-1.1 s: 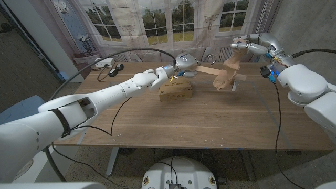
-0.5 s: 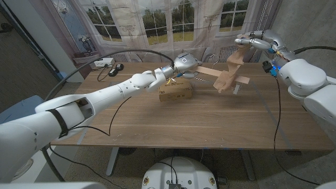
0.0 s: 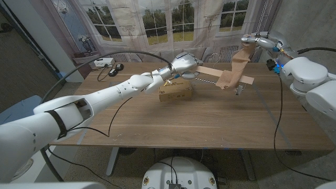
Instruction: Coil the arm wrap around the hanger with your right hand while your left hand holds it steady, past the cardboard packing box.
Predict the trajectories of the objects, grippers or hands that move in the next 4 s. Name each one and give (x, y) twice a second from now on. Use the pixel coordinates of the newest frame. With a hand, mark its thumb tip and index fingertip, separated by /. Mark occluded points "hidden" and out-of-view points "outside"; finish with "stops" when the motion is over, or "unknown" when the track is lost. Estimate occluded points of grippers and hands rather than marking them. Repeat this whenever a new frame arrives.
wooden clip hanger: (216, 75) (217, 68) (217, 61) (217, 56) (216, 57) (215, 62) (213, 66) (211, 70) (209, 72)
beige arm wrap: (236, 67) (236, 66) (240, 60) (244, 58) (243, 62) (239, 67) (234, 72) (229, 76) (225, 77)
left robot hand: (198, 75)/(203, 63) (197, 70)/(201, 58) (196, 65)/(198, 52) (196, 61)/(197, 49) (196, 62)/(198, 50) (196, 65)/(198, 53) (196, 68)/(198, 56) (194, 71)/(197, 60) (193, 74)/(195, 63)
right robot hand: (242, 39)/(244, 36) (246, 45)/(249, 43) (254, 53)/(255, 54) (261, 62)/(259, 66) (257, 69)/(256, 73) (250, 74)/(249, 78) (246, 77)/(244, 80) (242, 80)/(240, 82) (237, 81)/(235, 83)

